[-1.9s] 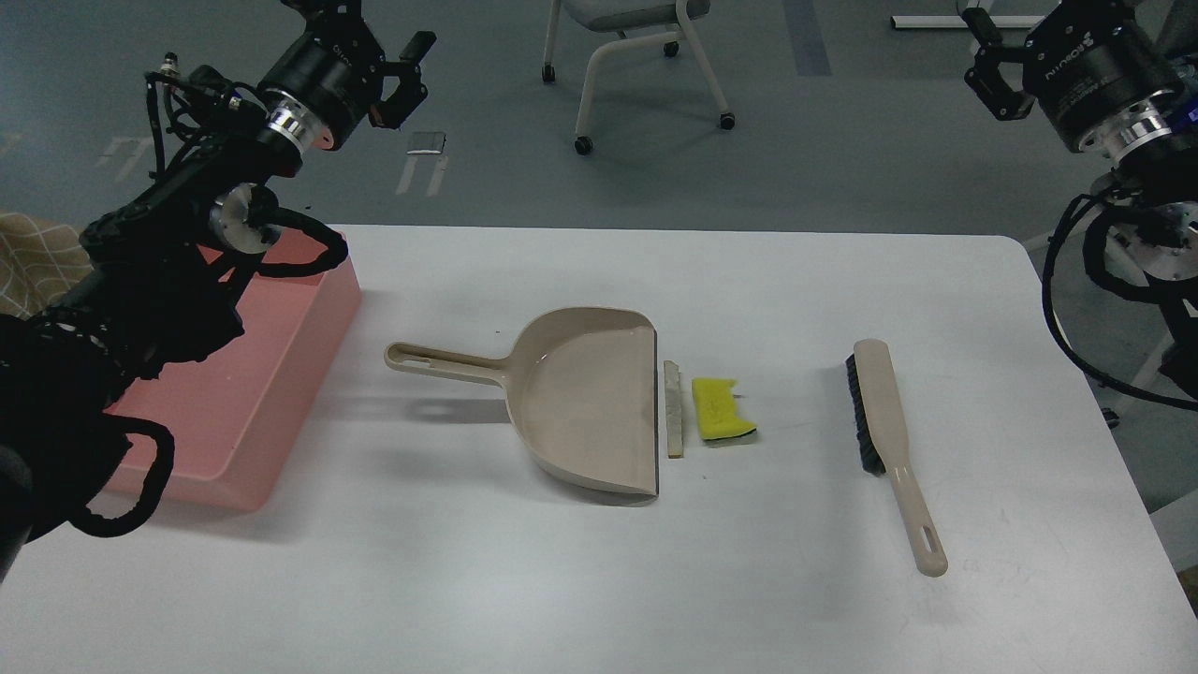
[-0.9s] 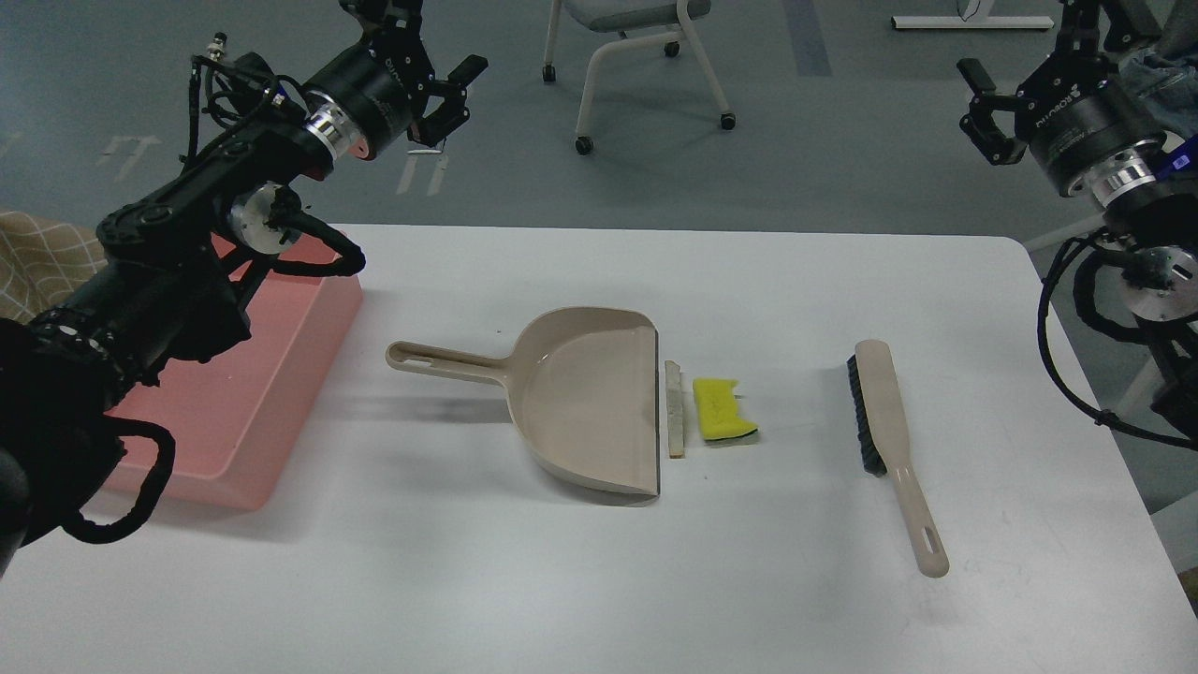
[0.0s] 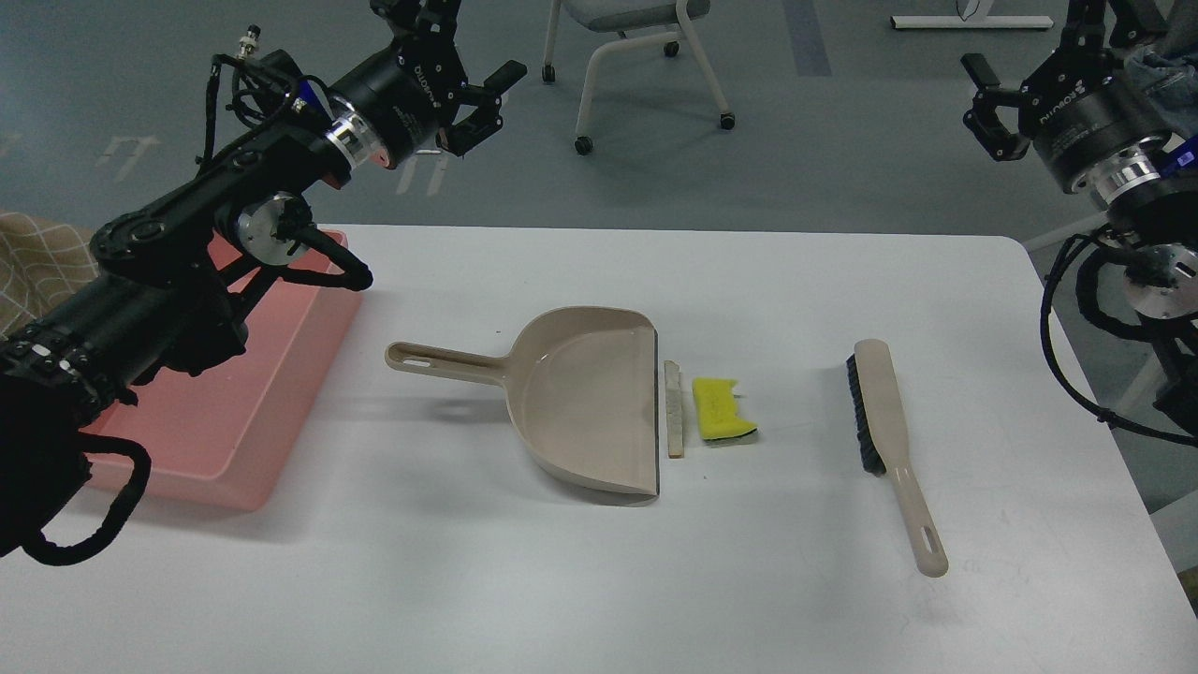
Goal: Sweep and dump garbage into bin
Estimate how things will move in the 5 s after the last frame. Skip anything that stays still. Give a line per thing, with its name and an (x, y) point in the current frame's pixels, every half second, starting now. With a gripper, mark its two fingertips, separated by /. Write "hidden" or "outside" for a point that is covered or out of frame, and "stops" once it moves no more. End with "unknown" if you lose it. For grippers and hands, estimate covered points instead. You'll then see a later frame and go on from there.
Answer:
robot's left gripper: outside/(517, 63) outside/(526, 51) (466, 74)/(477, 159) (476, 258)/(469, 315) (461, 329)/(453, 384) (448, 339)/(440, 393) (443, 345)/(434, 397) (446, 330)/(437, 377) (453, 341)/(452, 344) (453, 345)/(453, 345) (458, 333)/(458, 333)
robot's right gripper: outside/(975, 51) outside/(981, 48) outside/(979, 52) outside/(975, 61) outside/(976, 67) outside/(979, 71) outside/(981, 71) outside/(980, 80) outside/(980, 79) (1055, 14)/(994, 100) (1004, 233)/(1029, 288)

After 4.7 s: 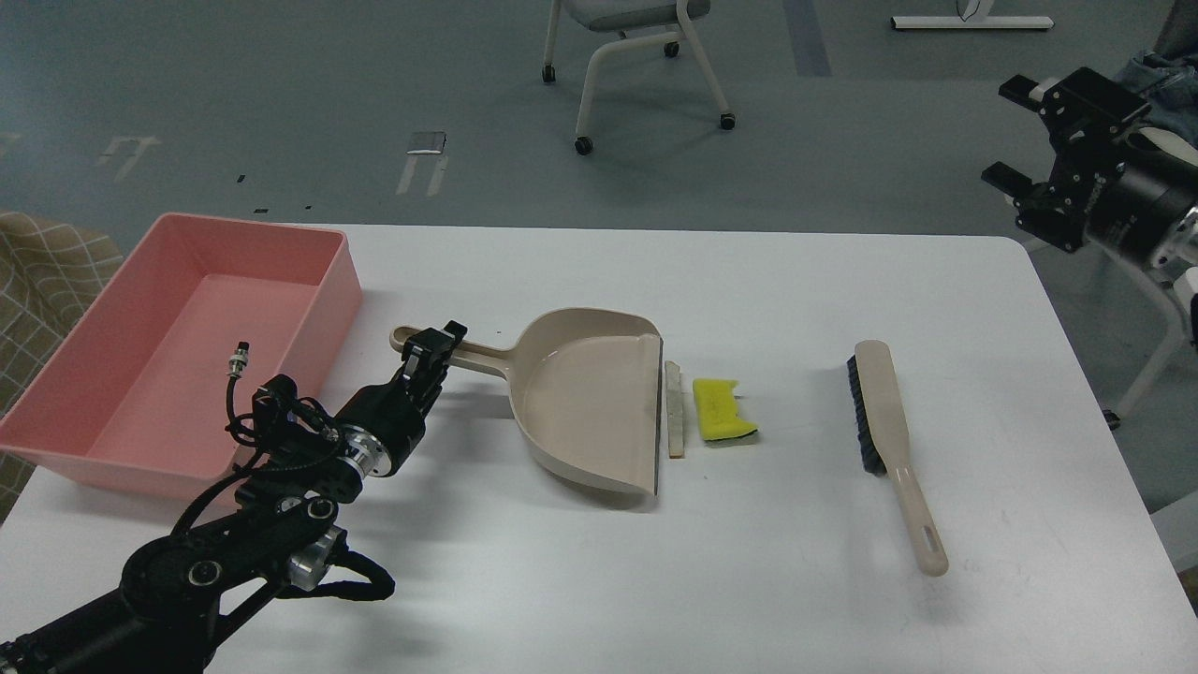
beige hand brush with black bristles: (889, 442) (889, 442) (889, 442) (889, 442) (889, 442) (889, 442) (889, 442) (889, 442) (889, 444) (885, 439) (913, 420)
robot's right gripper: (1010, 89)/(990, 169) (1034, 341)/(1083, 379) (997, 451)/(1050, 467) (948, 491)/(994, 505) (908, 494)/(952, 507) (899, 510)/(943, 523) (883, 514)/(922, 525) (872, 516)/(909, 527) (876, 527)/(889, 530) (898, 528)/(898, 528) (934, 512)/(934, 512)

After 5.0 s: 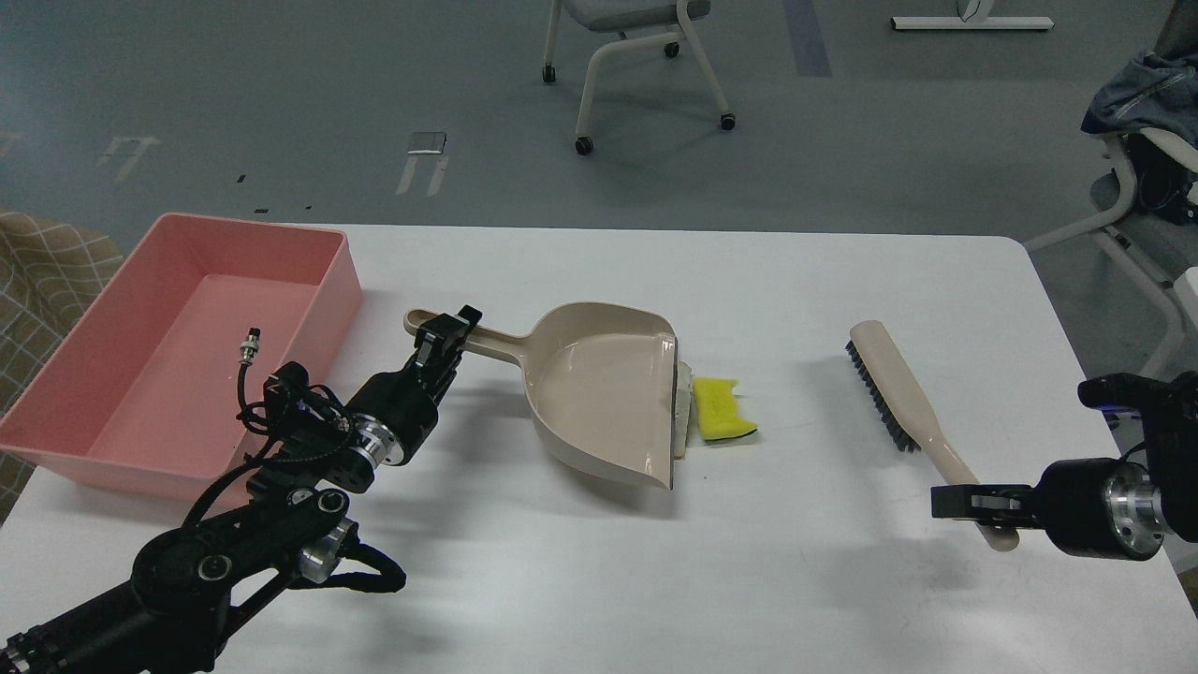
beige dustpan: (584, 384) (584, 395) (578, 408) (576, 409) (573, 409) (573, 406) (558, 355) (480, 296) (317, 260) (175, 256) (103, 288)
beige hand brush with black bristles: (915, 419) (867, 436) (777, 429) (676, 421) (616, 382) (661, 295) (839, 279) (867, 305) (862, 314) (857, 309) (852, 305)
yellow and green sponge piece: (721, 410) (721, 410) (704, 414) (616, 428) (554, 437) (554, 433) (543, 379) (458, 322) (298, 282) (171, 275) (108, 304)
triangular bread slice: (678, 408) (678, 408) (668, 410) (617, 410) (567, 410) (567, 412) (558, 362) (478, 303) (328, 267) (199, 256) (129, 282)
robot's left gripper: (472, 320)/(472, 320) (477, 329)/(477, 329) (471, 342)/(471, 342) (469, 343)/(469, 343) (465, 341)/(465, 341) (465, 337)/(465, 337) (442, 300)/(442, 300) (335, 226)/(335, 226) (162, 189)/(162, 189) outside outside
robot's right gripper: (933, 511)/(933, 511) (872, 519)/(872, 519) (794, 512)/(794, 512) (675, 521)/(675, 521) (595, 491)/(595, 491) (677, 376)/(677, 376) (864, 349)/(864, 349) (860, 388)/(860, 388) (855, 391)/(855, 391) (846, 385)/(846, 385) (844, 383)/(844, 383)

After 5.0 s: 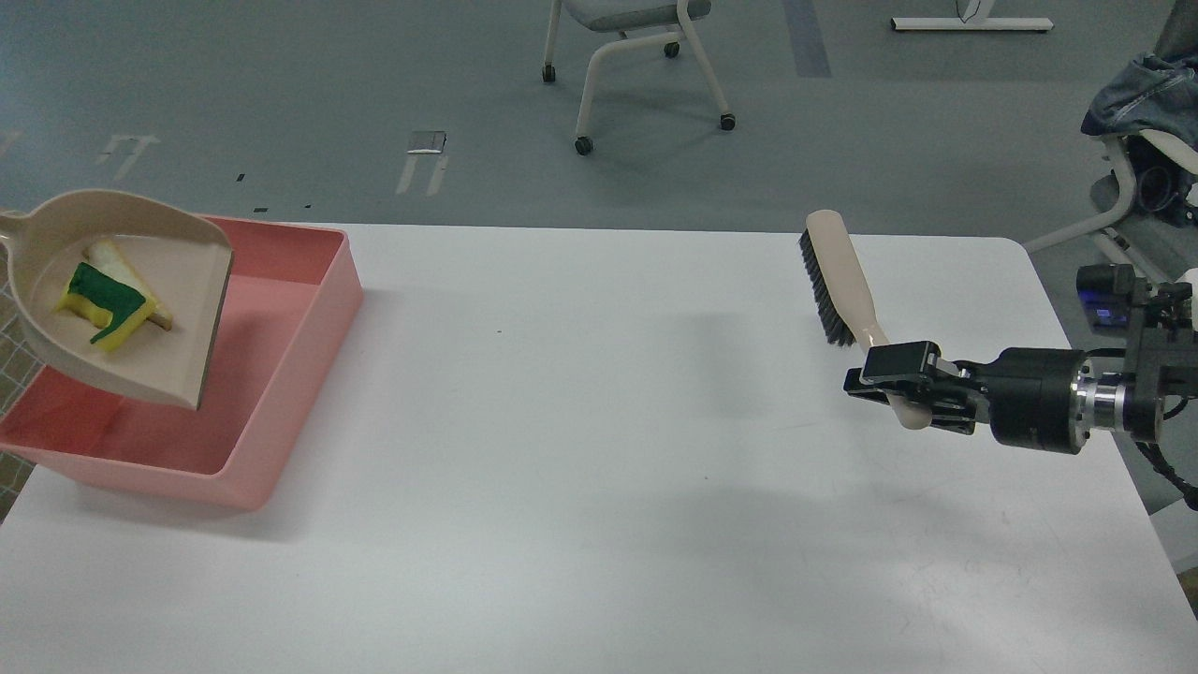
beige dustpan: (101, 288) (76, 252) (75, 167) (108, 106) (254, 128) (413, 204) (515, 307) (546, 353) (551, 374) (551, 389) (548, 391)
beige hand brush with black bristles: (852, 305) (848, 306) (841, 307) (843, 308) (849, 310) (855, 315) (858, 316) (862, 322) (866, 333) (867, 364) (872, 400)
yellow and green sponge piece: (107, 305) (190, 325) (280, 358) (281, 358) (281, 358) (281, 358) hidden hidden (281, 358) stops
triangular bread slice: (127, 283) (193, 300) (240, 320) stops
robot's left gripper: outside outside outside outside (64, 60)/(64, 60) (297, 134)/(297, 134) (412, 233)/(412, 233) (438, 273)/(436, 278) (454, 275)/(435, 320) (448, 291)/(429, 337) (445, 299)/(426, 344)
robot's right gripper: (844, 383)/(844, 383) (836, 385)/(836, 385) (835, 385)/(835, 385) (834, 388)/(834, 388) (839, 387)/(839, 387) (844, 393)/(844, 393) (852, 393)/(852, 393) (850, 396)/(850, 396) (850, 392)/(850, 392) (851, 425)/(851, 425) (857, 466)/(857, 466)

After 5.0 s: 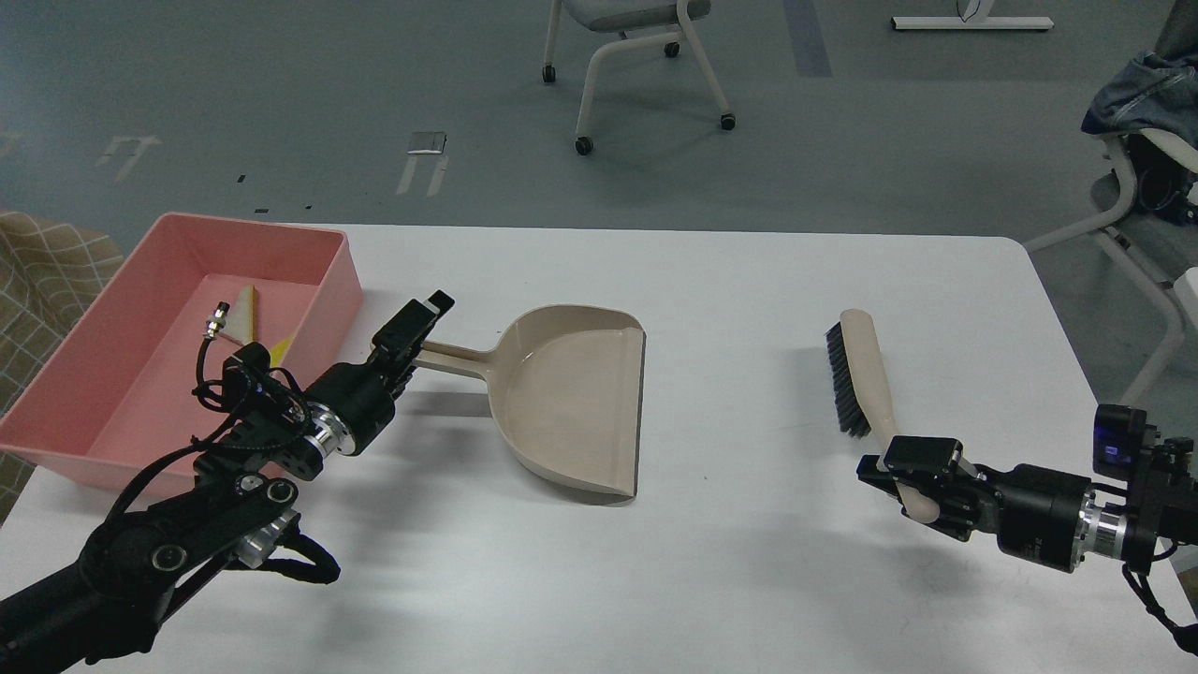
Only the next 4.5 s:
beige hand brush with black bristles: (872, 401) (882, 406) (896, 414) (892, 418) stops
robot's left gripper: (445, 299)/(426, 344) (443, 301)/(425, 346) (439, 318)/(421, 363) (426, 334)/(407, 378) (407, 352)/(387, 395) (371, 310)/(364, 359) outside/(249, 59) outside outside outside
robot's right gripper: (857, 466)/(857, 466) (865, 464)/(869, 477) (875, 461)/(888, 495) (886, 452)/(903, 502) (945, 445)/(966, 495) (1072, 333)/(1086, 387) outside (1111, 6)/(1035, 86) (1081, 17)/(1008, 95) (1055, 42)/(984, 116)

